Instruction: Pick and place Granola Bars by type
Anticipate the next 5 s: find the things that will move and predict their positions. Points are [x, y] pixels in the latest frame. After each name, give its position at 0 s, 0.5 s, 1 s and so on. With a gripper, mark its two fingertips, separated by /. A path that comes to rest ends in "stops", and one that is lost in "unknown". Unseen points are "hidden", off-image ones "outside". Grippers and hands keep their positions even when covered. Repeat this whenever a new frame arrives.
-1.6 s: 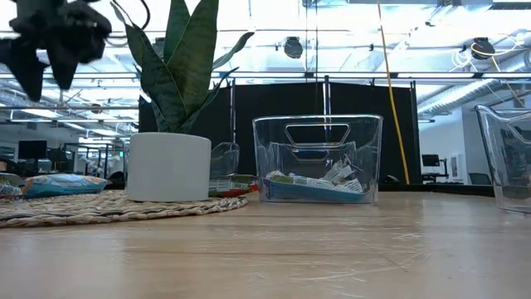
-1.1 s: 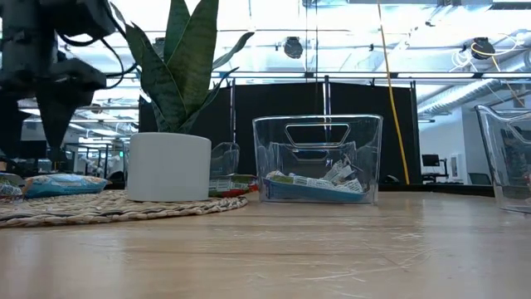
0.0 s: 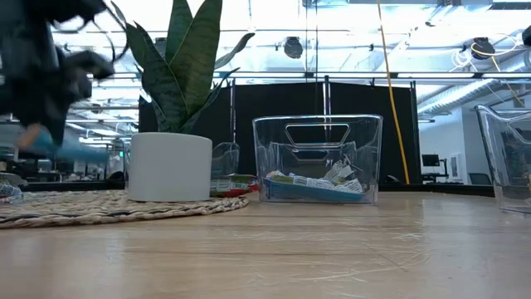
clear plastic bin: [509, 158] [509, 158] [509, 158] [509, 158] [509, 158] [509, 158] [525, 140] [529, 126] hidden hidden hidden
robot's left gripper: [81, 138]/[86, 136] [142, 7]/[144, 5] outside outside outside outside outside outside outside outside outside

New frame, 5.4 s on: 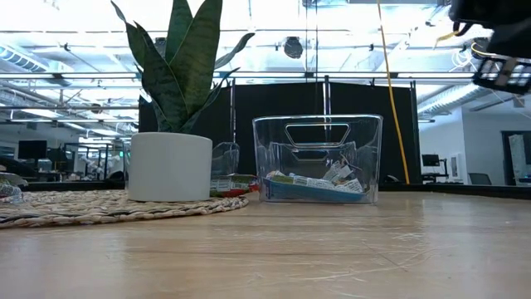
robot's right gripper: outside outside/[500, 6] outside/[501, 6] outside/[506, 3] outside outside outside outside outside outside outside

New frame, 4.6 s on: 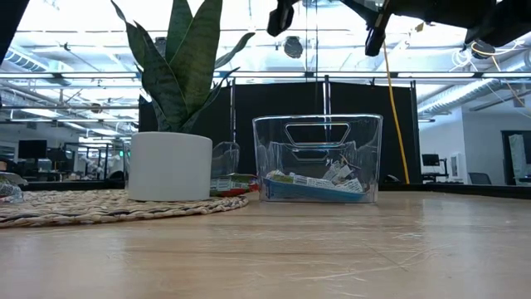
robot's left gripper: outside outside [221, 2]/outside [141, 19]/[145, 3] [114, 49]/[120, 39] [118, 42]/[124, 29] [121, 43]/[126, 30] [117, 39]/[121, 24] stops

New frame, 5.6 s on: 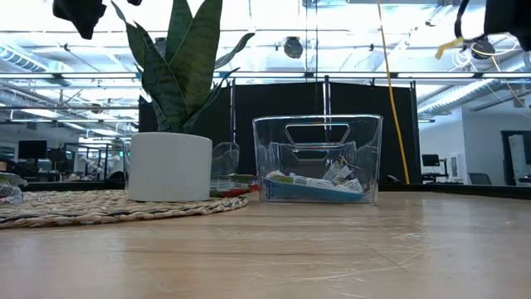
robot's left gripper: [114, 36]/[121, 22] [114, 37]/[121, 22] [116, 37]/[119, 21] [130, 43]/[130, 29] [136, 41]/[137, 28] [145, 41]/[146, 28] [121, 53]/[123, 40] [111, 64]/[112, 48] [107, 66]/[104, 51] [24, 114]/[42, 108] outside/[15, 114]
robot's right gripper: outside outside outside/[372, 8] outside/[383, 6] outside outside/[451, 17] outside/[466, 31] [493, 50]/[458, 74] [473, 71]/[446, 90] [472, 62]/[444, 82] [472, 59]/[444, 80]

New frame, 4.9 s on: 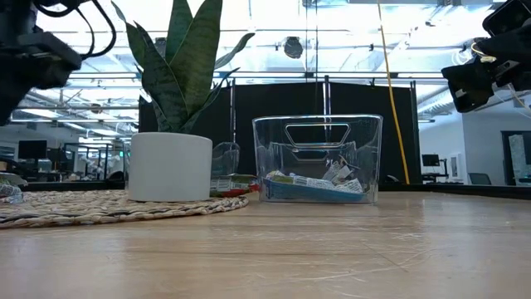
blue granola bar: hidden hidden hidden hidden hidden hidden hidden [205, 140] [217, 167] hidden hidden
robot's left gripper: [10, 116]/[36, 114] outside outside outside outside [136, 47]/[137, 47] [211, 79]/[212, 79] [228, 132]/[229, 131] [235, 147]/[242, 144] [231, 97]/[237, 86] [240, 116]/[239, 106]

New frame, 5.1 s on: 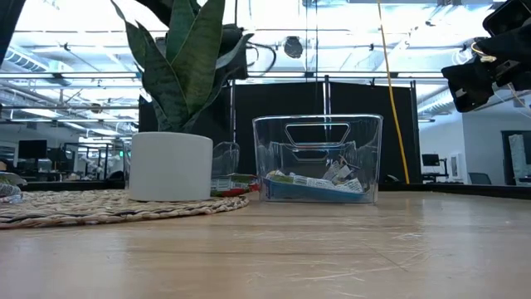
robot's left gripper: [239, 120]/[238, 108] [236, 114]/[233, 100] [235, 93]/[232, 92] [215, 134]/[200, 135] [244, 124]/[223, 125] [248, 139]/[227, 141] [248, 156]/[224, 157] [249, 154]/[228, 152] [249, 154]/[226, 153] [240, 156]/[212, 157] [261, 152]/[241, 152]

